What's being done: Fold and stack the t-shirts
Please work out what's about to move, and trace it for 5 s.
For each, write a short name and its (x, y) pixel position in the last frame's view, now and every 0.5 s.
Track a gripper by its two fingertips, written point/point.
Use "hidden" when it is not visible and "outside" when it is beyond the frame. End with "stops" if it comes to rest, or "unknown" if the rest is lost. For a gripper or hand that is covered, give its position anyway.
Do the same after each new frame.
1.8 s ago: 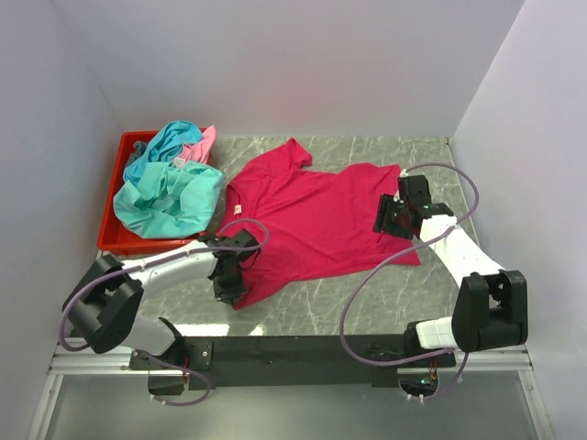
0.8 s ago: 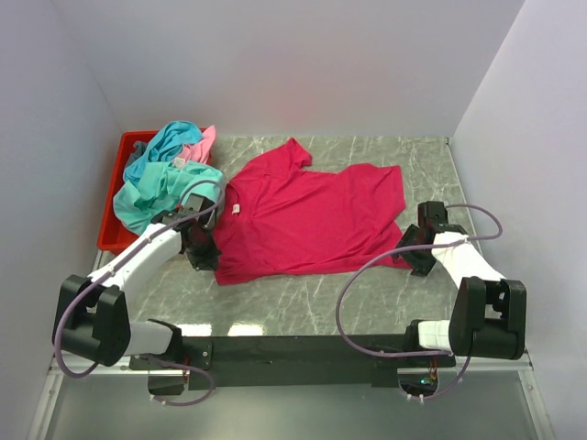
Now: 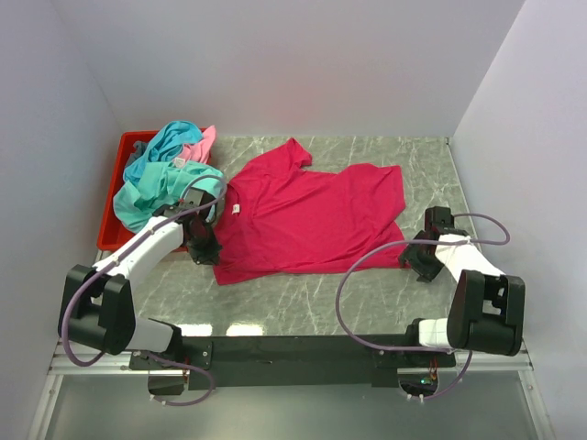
crimson t-shirt: (306, 217) (307, 217) (308, 217) (310, 219) (312, 223) (313, 218) (315, 212) (316, 207) stops
robot's left gripper: (218, 263)/(218, 263) (218, 263)/(218, 263) (219, 263)/(219, 263) (217, 269)/(217, 269) (216, 276)/(216, 276) (231, 231)/(231, 231) (245, 193)/(245, 193) (248, 188)/(248, 188) (234, 185)/(259, 185) (219, 217)/(245, 213) (218, 234)/(243, 231)
robot's right gripper: (403, 266)/(418, 278) (408, 260)/(413, 264) (417, 259)/(417, 259) (425, 265)/(425, 265) (425, 270)/(425, 270) (421, 252)/(421, 252) (419, 232)/(419, 232) (417, 223)/(417, 223) (412, 211)/(422, 216) (411, 233)/(426, 241) (413, 243)/(426, 251)

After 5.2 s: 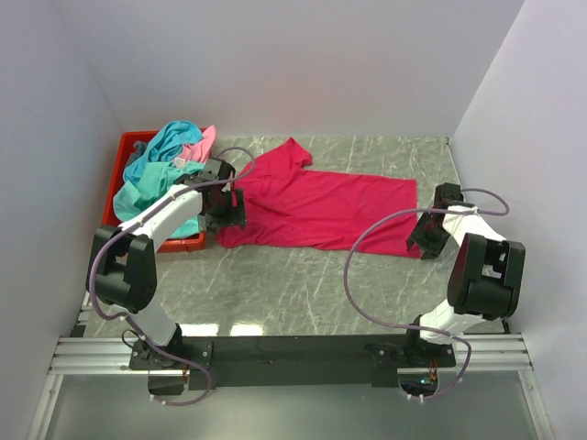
crimson t-shirt: (316, 205) (316, 205) (329, 205) stops
robot's left gripper: (217, 232)/(243, 228) (216, 234)/(242, 229) (218, 243)/(243, 239) (237, 246)/(255, 243) (247, 251)/(247, 250) (242, 245)/(242, 245) (239, 245)/(239, 245) (234, 243)/(249, 240) (232, 251)/(246, 248) stops
robot's right gripper: (410, 249)/(422, 257) (416, 259)/(416, 259) (434, 247)/(434, 247) (435, 247)/(435, 247) (435, 247)/(435, 247) (437, 248)/(437, 248) (441, 250)/(441, 250) (439, 247)/(444, 250) (445, 243)/(453, 249) (438, 236)/(450, 246) (438, 242)/(446, 248)

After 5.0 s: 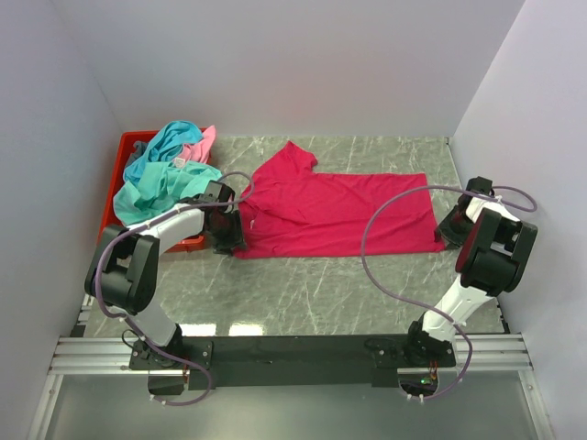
crimson t-shirt: (331, 209) (333, 210) (333, 210) (333, 210) (337, 210) (339, 213) (341, 217) stops
robot's left gripper: (233, 253)/(247, 249) (236, 252)/(249, 248) (234, 256)/(245, 252) (239, 255)/(239, 255) (238, 244)/(238, 244) (237, 251)/(237, 251) (228, 253)/(246, 253) (256, 211)/(280, 210) (274, 209)/(296, 208) (290, 220)/(310, 223) (295, 210)/(311, 213)
robot's right gripper: (438, 242)/(446, 248) (442, 244)/(442, 244) (442, 244)/(442, 244) (442, 244)/(442, 244) (446, 246)/(446, 246) (450, 247)/(450, 247) (451, 244)/(458, 249) (448, 225)/(460, 233) (394, 198)/(405, 203) (386, 207)/(395, 211) (386, 209)/(394, 213)

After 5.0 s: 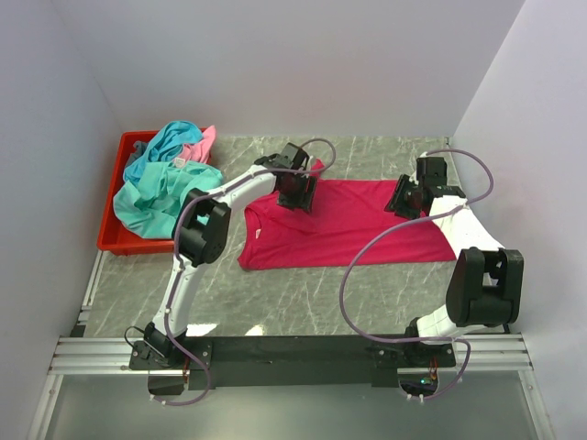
crimson t-shirt: (341, 217) (341, 217) (341, 217) (341, 217) (341, 217) (341, 217) (341, 217) (339, 217) (333, 222) (328, 228) (327, 229)
robot's left gripper: (295, 210)/(311, 213) (297, 213)/(309, 216) (303, 216)/(303, 216) (315, 211)/(315, 211) (302, 201)/(326, 209) (281, 197)/(309, 202) (274, 226)/(300, 231) (267, 228)/(293, 232) (259, 229)/(285, 232) (252, 231)/(279, 234) (273, 158)/(300, 154)
robot's right gripper: (386, 209)/(394, 213) (385, 211)/(394, 215) (385, 211)/(393, 215) (385, 212)/(393, 216) (385, 213)/(393, 216) (402, 215)/(410, 219) (419, 230)/(427, 236) (415, 232)/(423, 237) (408, 244)/(417, 249) (403, 254)/(412, 259) (407, 222)/(416, 227)

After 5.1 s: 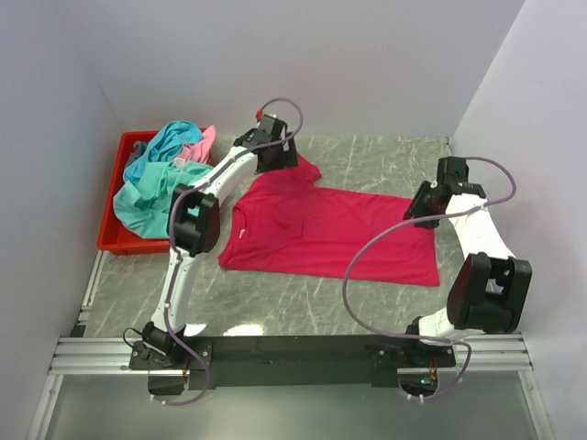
crimson t-shirt: (327, 229) (327, 229) (327, 229) (327, 229) (324, 235) (322, 243) stops
robot's left gripper: (268, 170)/(294, 165) (261, 181)/(285, 174) (251, 188)/(277, 182) (258, 200)/(284, 198) (258, 220)/(284, 221) (251, 234)/(278, 233) (267, 188)/(294, 185) (259, 186)/(282, 182) (256, 177)/(278, 171) (264, 174)/(285, 167) (269, 175)/(285, 170)
robot's right gripper: (404, 218)/(414, 224) (391, 225)/(400, 230) (378, 225)/(387, 230) (370, 229)/(379, 233) (368, 235)/(377, 238) (368, 250)/(377, 253) (369, 224)/(380, 227) (365, 228)/(375, 232) (363, 231)/(373, 235) stops

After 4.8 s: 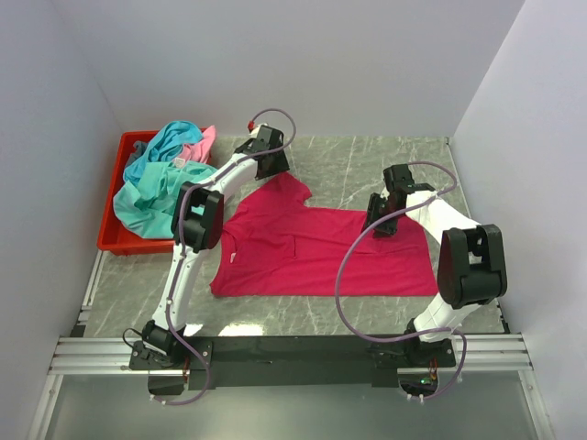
robot's left gripper: (267, 175)/(284, 170) (273, 175)/(285, 171) (280, 173)/(280, 173) (279, 177)/(279, 177) (278, 178)/(278, 178) (278, 178)/(278, 178) (276, 176)/(276, 176) (262, 173)/(262, 173) (247, 178)/(247, 178) (251, 162)/(251, 162) (252, 162)/(252, 162)
robot's right gripper: (362, 232)/(372, 236) (362, 233)/(372, 236) (379, 223)/(388, 228) (408, 206)/(418, 212) (412, 198)/(422, 204) (412, 208)/(420, 213) (417, 210)/(417, 210) (425, 204)/(425, 204) (426, 214)/(426, 214) (427, 197)/(427, 197) (426, 201)/(426, 201)

